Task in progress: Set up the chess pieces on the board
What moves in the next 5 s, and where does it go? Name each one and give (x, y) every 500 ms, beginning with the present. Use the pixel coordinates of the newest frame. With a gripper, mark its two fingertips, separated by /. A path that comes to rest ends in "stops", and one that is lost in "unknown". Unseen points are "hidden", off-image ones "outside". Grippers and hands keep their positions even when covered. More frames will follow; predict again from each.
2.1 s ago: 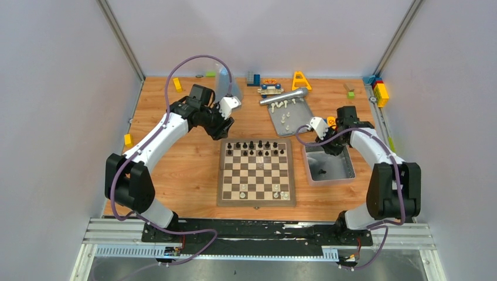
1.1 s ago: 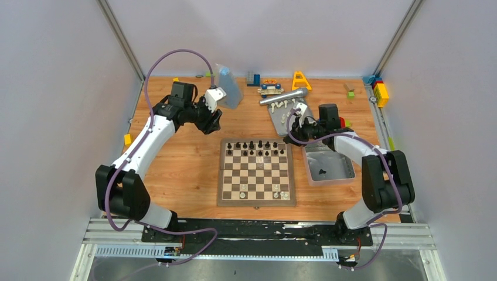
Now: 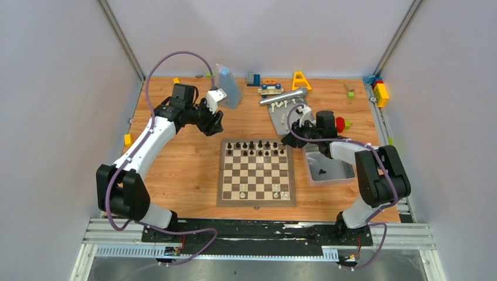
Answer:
robot's left gripper: (216, 122)/(223, 130) (216, 122)/(223, 130) (216, 122)/(223, 130) (217, 122)/(223, 130) (217, 122)/(223, 131) (217, 122)/(223, 131) (216, 122)/(223, 131) (216, 123)/(223, 132) (216, 123)/(223, 132) (215, 122)/(222, 131) (206, 113)/(219, 126)
robot's right gripper: (282, 140)/(283, 139) (281, 142)/(282, 141) (280, 141)/(281, 141) (280, 141)/(281, 140) (280, 141)/(282, 140) (280, 141)/(282, 140) (280, 142)/(282, 141) (280, 143)/(282, 142) (278, 144)/(285, 141) (280, 135)/(290, 129) (305, 123)/(318, 117)

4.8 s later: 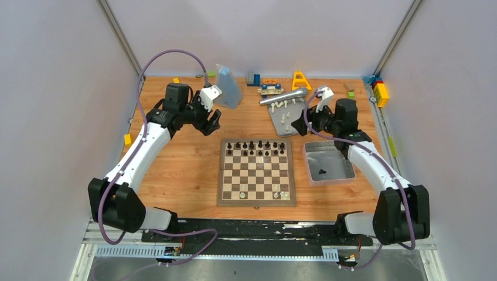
robot's left gripper: (209, 114)/(219, 126) (211, 119)/(223, 132) (213, 120)/(224, 135) (212, 119)/(223, 135) (212, 118)/(222, 135) (212, 118)/(222, 135) (213, 121)/(223, 137) (213, 120)/(223, 137) (212, 121)/(223, 137) (210, 125)/(221, 140) (210, 127)/(221, 141)
robot's right gripper: (293, 123)/(305, 117) (318, 145)/(329, 137) (327, 164)/(338, 152) (324, 146)/(331, 132) (322, 148)/(325, 140) (338, 150)/(339, 148) (349, 162)/(350, 161) (348, 169)/(352, 168) (342, 157)/(352, 154) (320, 173)/(328, 166) (314, 185)/(319, 179)

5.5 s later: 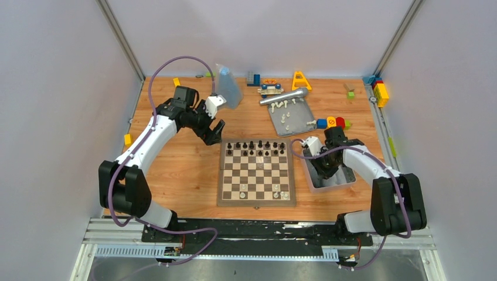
black chess pawn: hidden hidden (335, 184) (331, 183) (321, 178) (313, 168) hidden hidden hidden hidden hidden
robot's left gripper: (210, 127)/(221, 141) (210, 127)/(221, 141) (212, 126)/(222, 140) (212, 120)/(222, 136) (213, 121)/(223, 136) (213, 121)/(223, 137) (216, 117)/(226, 131) stops
robot's right gripper: (320, 177)/(321, 176) (322, 169)/(325, 166) (318, 161)/(327, 153) (321, 151)/(328, 138) (329, 148)/(330, 146) (350, 161)/(351, 161) (351, 177)/(357, 176) (343, 153)/(352, 150) (315, 174)/(320, 167) (313, 176)/(317, 169) (313, 172)/(316, 165)

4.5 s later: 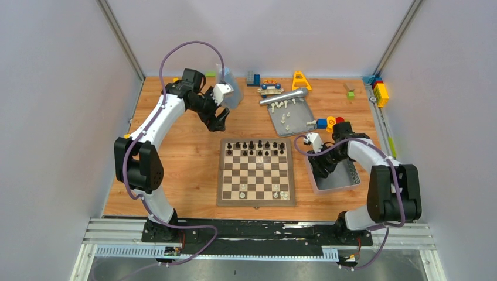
black chess pawn: hidden hidden hidden (318, 169) (319, 157) (291, 136) hidden hidden hidden hidden hidden
robot's left gripper: (216, 115)/(225, 129) (215, 115)/(224, 129) (214, 117)/(223, 131) (214, 118)/(223, 132) (218, 116)/(228, 130) (249, 120)/(256, 136) (274, 122)/(277, 138) (279, 128)/(280, 139) (280, 131)/(281, 136) (281, 134)/(281, 134) (245, 142)/(245, 142)
robot's right gripper: (313, 176)/(317, 169) (313, 173)/(316, 166) (315, 170)/(316, 165) (316, 169)/(317, 167) (322, 158)/(323, 157) (294, 135)/(295, 134) (284, 133)/(284, 132) (282, 135)/(283, 134) (282, 135)/(282, 135) (282, 135)/(283, 135) (296, 133)/(299, 130)

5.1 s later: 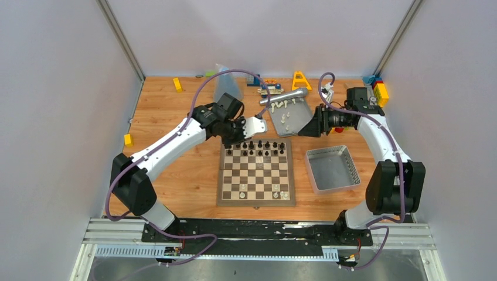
robot's left gripper: (239, 143)/(239, 143) (232, 155)/(232, 155) (238, 150)/(238, 150) (237, 153)/(237, 153) (237, 152)/(237, 152) (236, 154)/(236, 154) (237, 153)/(237, 153) stops

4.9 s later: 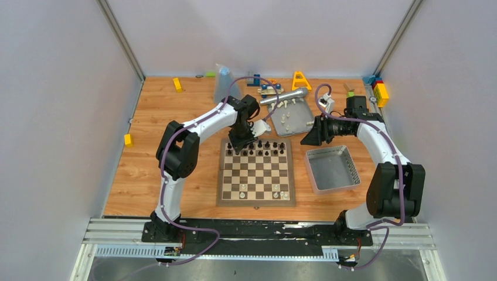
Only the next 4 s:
robot's left gripper: (237, 150)/(238, 153) (237, 145)/(238, 150) (214, 120)/(221, 128) (167, 103)/(188, 108) (160, 109)/(181, 112) (157, 123)/(179, 126) (160, 122)/(182, 126) stops
robot's right gripper: (301, 142)/(306, 139) (301, 142)/(306, 139) (309, 129)/(324, 122) (326, 114)/(349, 111) (328, 123)/(352, 121) (327, 133)/(351, 129) (326, 145)/(349, 141) (330, 138)/(355, 133) (329, 140)/(354, 134)

